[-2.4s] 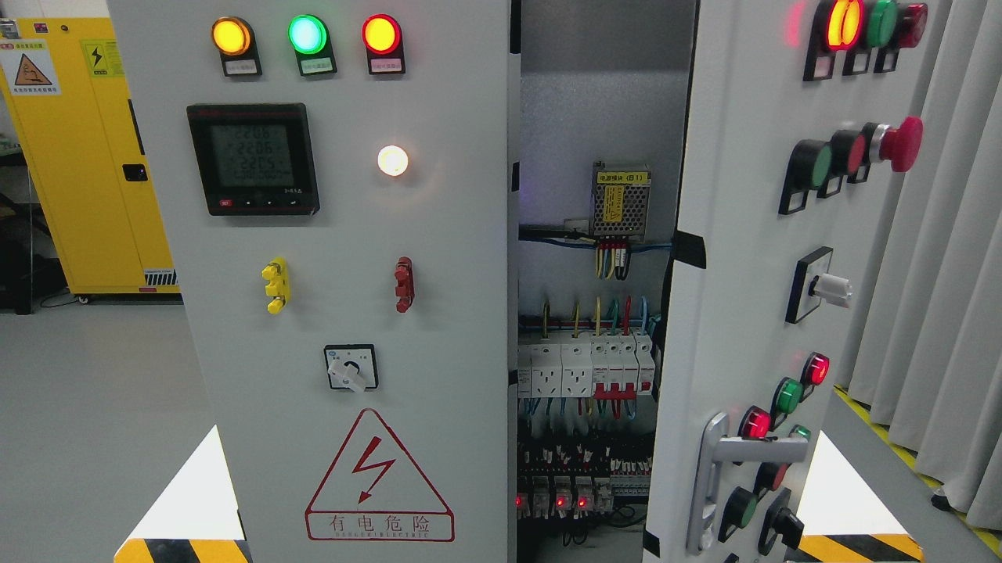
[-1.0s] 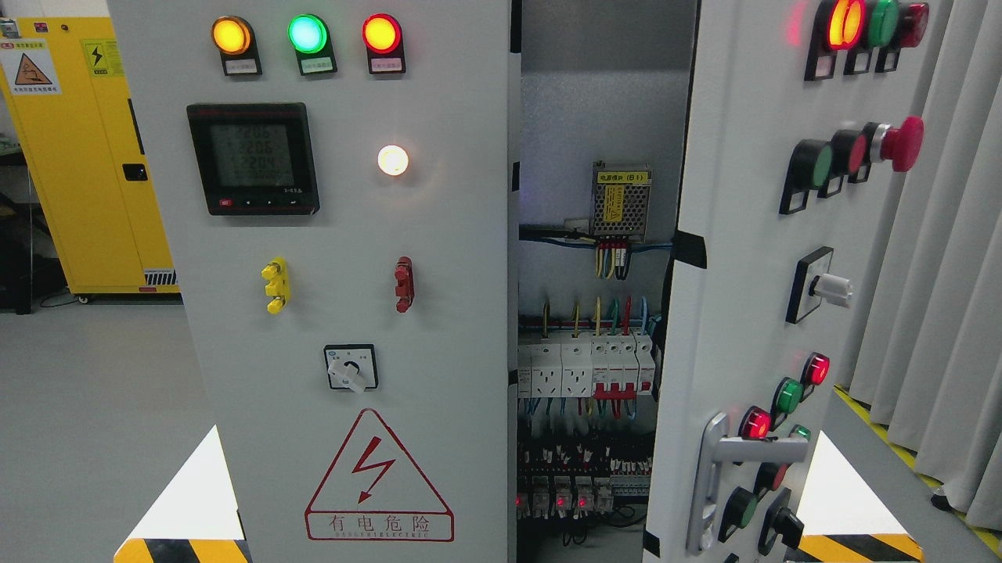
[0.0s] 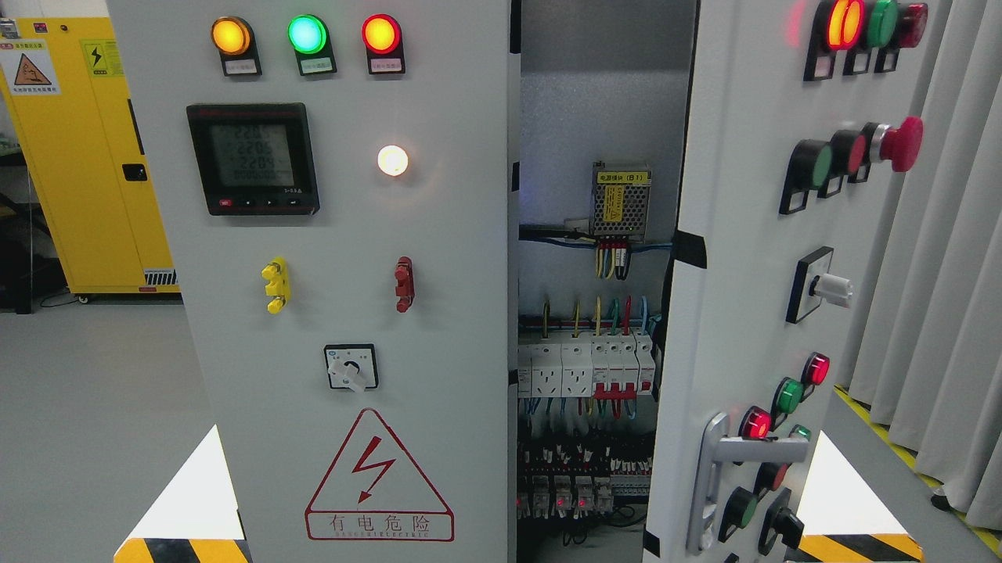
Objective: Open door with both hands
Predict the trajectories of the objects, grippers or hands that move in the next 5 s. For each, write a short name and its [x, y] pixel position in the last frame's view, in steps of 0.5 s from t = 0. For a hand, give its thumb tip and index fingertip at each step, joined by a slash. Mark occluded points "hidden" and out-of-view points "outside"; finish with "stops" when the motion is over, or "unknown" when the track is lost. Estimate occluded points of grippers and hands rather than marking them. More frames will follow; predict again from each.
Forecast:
grey cabinet door with push buttons and handle: [778, 269] [778, 269] [778, 269] [778, 269] [778, 269] [778, 269] [804, 271] [842, 278] [882, 285] [907, 292] [919, 298]
left robot hand: outside outside [415, 536]/[498, 486] [470, 421]/[568, 375] [539, 325]/[639, 287] [618, 296]/[697, 268] [689, 302]/[762, 281] [750, 308]/[826, 288] [810, 313]/[889, 292] [894, 318]/[951, 296] [979, 327]/[1000, 301]

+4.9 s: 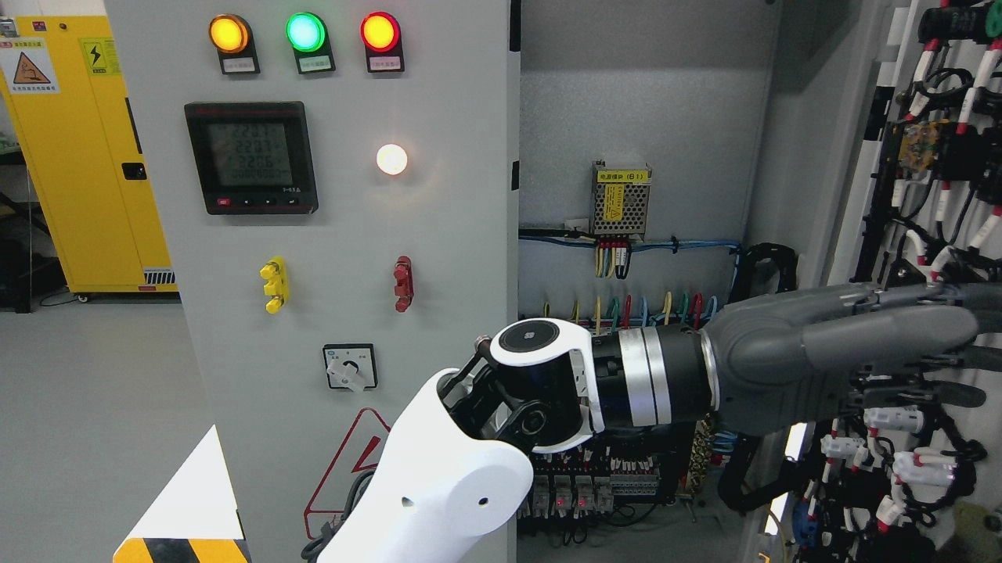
left robot hand: [975, 324]/[1000, 299] [994, 343]/[1000, 312] [1000, 346]/[1000, 313] [1000, 342]/[1000, 311] [968, 321]/[1000, 313] [747, 456]/[792, 420] outside outside outside outside outside

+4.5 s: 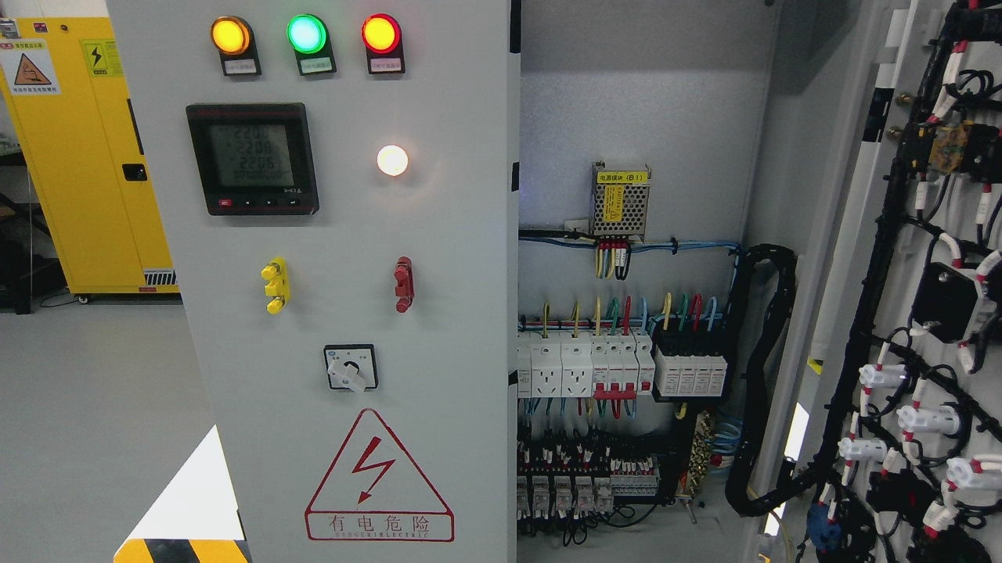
right robot hand: outside outside outside outside outside outside outside [541, 505]/[576, 417] [529, 411]/[568, 332] [518, 370]/[556, 303] [509, 340]/[543, 283]

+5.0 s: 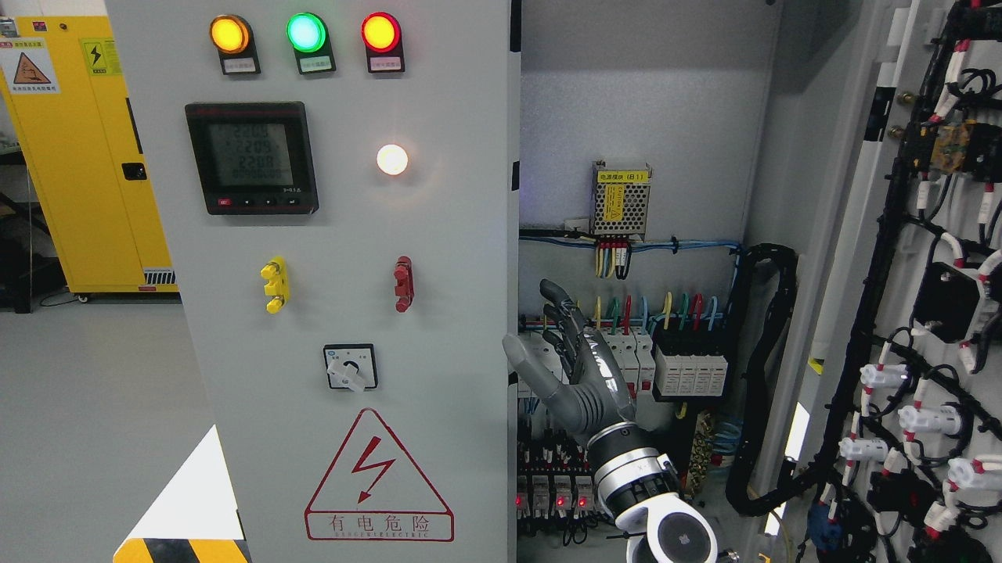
grey cabinet door with meter and warning sign: [337, 269] [337, 269] [337, 269] [337, 269] [337, 269] [337, 269] [337, 269] [337, 269] [334, 269] [315, 274] [154, 306]
right robot hand: [509, 339]/[543, 283] [504, 325]/[524, 272] [517, 310]/[510, 266] [520, 306]/[507, 263] [523, 302]/[503, 260] [526, 297]/[498, 257] [528, 291]/[494, 255] [529, 291]/[489, 253] [532, 280]/[484, 246] [528, 280]/[474, 247] [524, 309]/[467, 267]

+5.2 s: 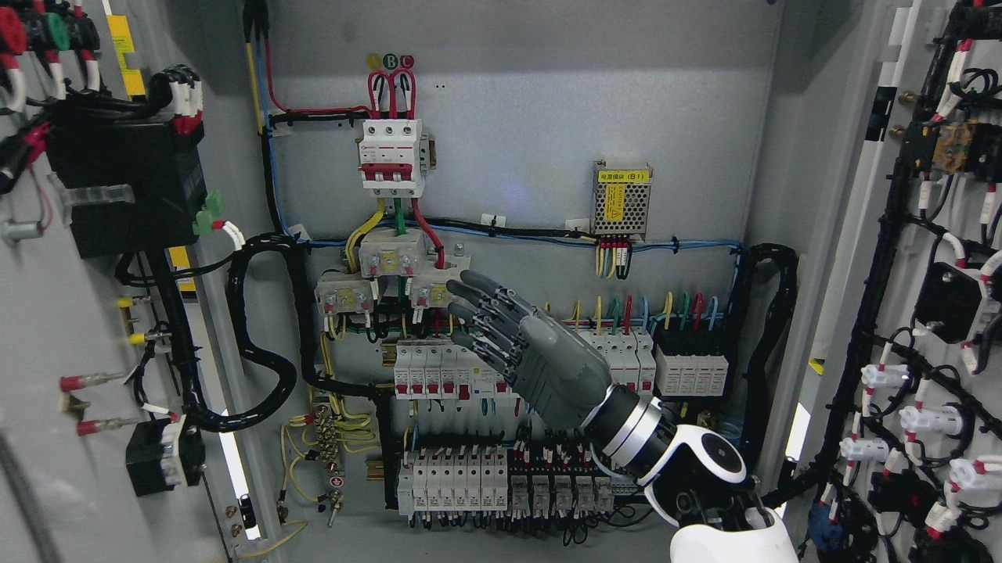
right robot hand: [523, 321]/[463, 275] [462, 413]/[396, 353] [354, 550]/[276, 481] [291, 561]/[216, 549] outside outside outside outside outside outside outside

